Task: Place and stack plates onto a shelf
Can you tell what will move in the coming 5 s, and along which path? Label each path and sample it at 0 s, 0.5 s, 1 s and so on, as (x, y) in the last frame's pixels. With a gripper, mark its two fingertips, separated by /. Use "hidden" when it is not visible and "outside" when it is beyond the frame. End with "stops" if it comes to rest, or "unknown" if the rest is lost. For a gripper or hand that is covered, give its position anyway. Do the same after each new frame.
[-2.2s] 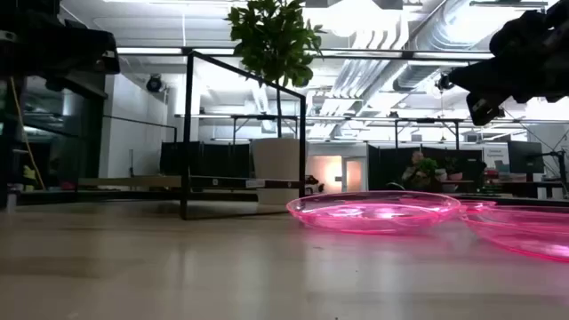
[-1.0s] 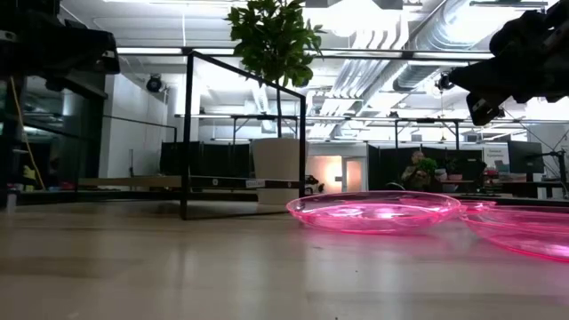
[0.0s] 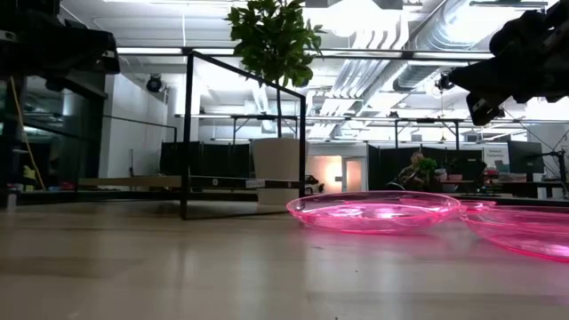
translucent pink plate: (447, 207) (447, 207) (447, 207) (447, 207) (445, 202) (439, 189) (427, 206) (424, 206) (421, 206) (405, 165) (381, 99)
robot's right gripper: (451, 79)/(451, 79) (447, 19)/(447, 19) (418, 107)/(420, 110) (474, 166)/(502, 173) (475, 189)/(498, 193) (462, 205)/(482, 210) (456, 198)/(475, 203) (455, 202)/(474, 206) (454, 207)/(463, 209) (441, 170)/(441, 170) (417, 115)/(417, 115)

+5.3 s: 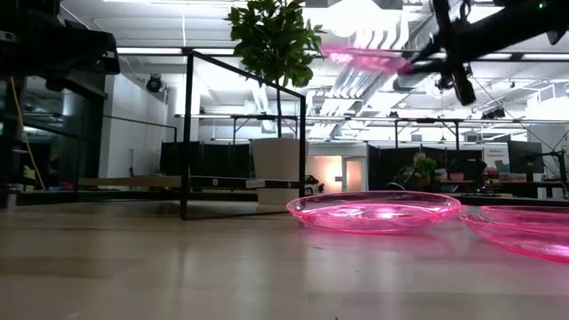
translucent pink plate: (366, 59) (366, 12) (338, 0) hidden (288, 4) (274, 26) (268, 18) (254, 25) (203, 74) (161, 140) (144, 161)
robot's left gripper: (113, 42)/(113, 42) (138, 57)/(138, 57) outside outside (207, 15)/outside (231, 36)/(238, 4) (244, 35)/(249, 9) (241, 32)/(241, 30) (172, 69)/(172, 69) (143, 134)/(143, 134) (126, 159)/(126, 158)
robot's right gripper: (395, 70)/(395, 70) (387, 27)/(387, 27) (365, 1)/(365, 1) outside (321, 12)/(321, 12) (308, 33)/(308, 33) (304, 29)/(304, 29) (310, 16)/(312, 20) (367, 2)/(376, 18) (368, 8)/(378, 23) (368, 7)/(378, 22)

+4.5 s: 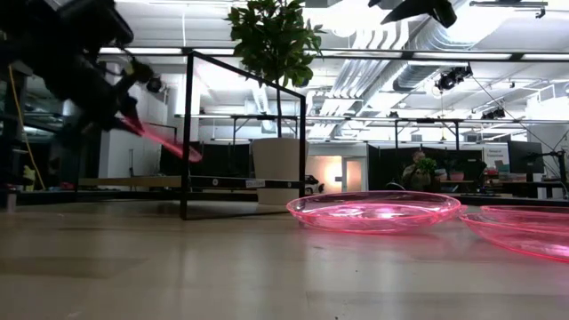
translucent pink plate: (161, 140) (144, 161) (142, 160) (144, 161) (146, 163) (150, 166) (155, 170) (161, 174) (163, 175) (158, 175) (152, 174)
robot's left gripper: (143, 134)/(143, 134) (126, 159)/(126, 158) (122, 161)/(130, 153) (118, 163)/(133, 150) (107, 164)/(123, 152) (120, 163)/(135, 151) (148, 139)/(161, 125) (173, 141)/(173, 141) (157, 175)/(157, 175) (143, 177)/(143, 177) (135, 172)/(135, 172)

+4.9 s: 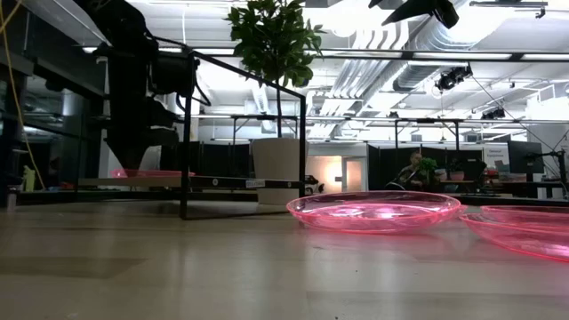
translucent pink plate: (396, 211) (396, 211) (396, 211) (395, 211) (392, 208) (382, 181) (344, 105) (307, 30) (288, 1) (283, 1) (251, 24)
translucent pink plate: (373, 212) (373, 212) (373, 212) (373, 212) (369, 213) (354, 218) stops
robot's left gripper: (133, 176)/(133, 176) (159, 122)/(159, 122) outside outside outside outside outside outside (215, 6)/outside (243, 15)/outside (252, 18)/(253, 11)
robot's right gripper: (368, 9)/(379, 24) (411, 70)/(424, 79) (440, 184)/(457, 194) (441, 198)/(457, 206) (434, 214)/(443, 218) (423, 165)/(423, 165) (412, 73)/(412, 73) (352, 19)/(352, 19) (316, 11)/(316, 11) (312, 7)/(312, 7) (309, 0)/(309, 0)

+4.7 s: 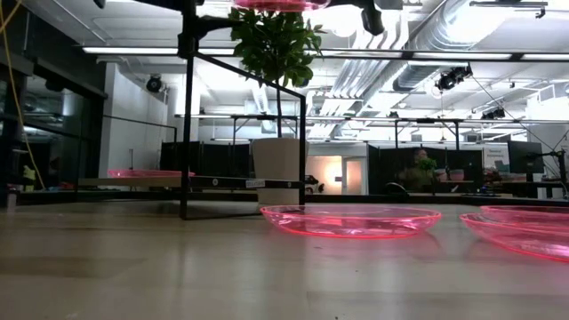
translucent pink plate: (151, 174) (151, 174) (151, 174) (151, 174) (168, 174) (178, 173) stops
translucent pink plate: (281, 2) (231, 38) (181, 75) (156, 130) (170, 141) (176, 141) (178, 124) (173, 115) (163, 133) (170, 143) (173, 144)
robot's left gripper: (249, 23)/outside (240, 17)/(241, 16) (163, 67)/(163, 67) (141, 119)/(141, 119) (157, 134)/(157, 134) (161, 135)/(161, 135) (159, 123)/(159, 123) (148, 112)/(148, 112) (140, 125)/(140, 125) (149, 133)/(149, 133) (151, 140)/(153, 139)
robot's right gripper: (311, 6)/(311, 6) outside outside outside stops

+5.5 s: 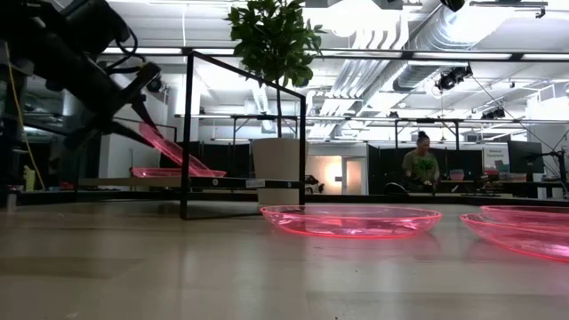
translucent pink plate: (176, 150) (174, 153) (178, 155) (182, 159) (185, 166) (187, 172) stops
translucent pink plate: (350, 220) (350, 220) (350, 220) (350, 220) (350, 220) (350, 220) (350, 220) (350, 220) (349, 220) (369, 145) (338, 62)
robot's left gripper: (156, 147)/(163, 140) (153, 150)/(166, 137) (154, 143)/(167, 131) (154, 157)/(169, 147) (144, 141)/(159, 134) (173, 69)/(180, 54) (175, 29)/(178, 10) (175, 28)/(179, 9) (175, 28)/(179, 9) (175, 27)/(178, 9) (177, 19)/(179, 0)
robot's right gripper: outside outside (385, 0)/(385, 0) (385, 0)/(385, 0) (379, 9)/(379, 9) (414, 23)/(414, 23) (415, 109)/(422, 122) (402, 203)/(417, 217) (401, 227)/(407, 232) (405, 145)/(405, 146) (403, 48)/(403, 48)

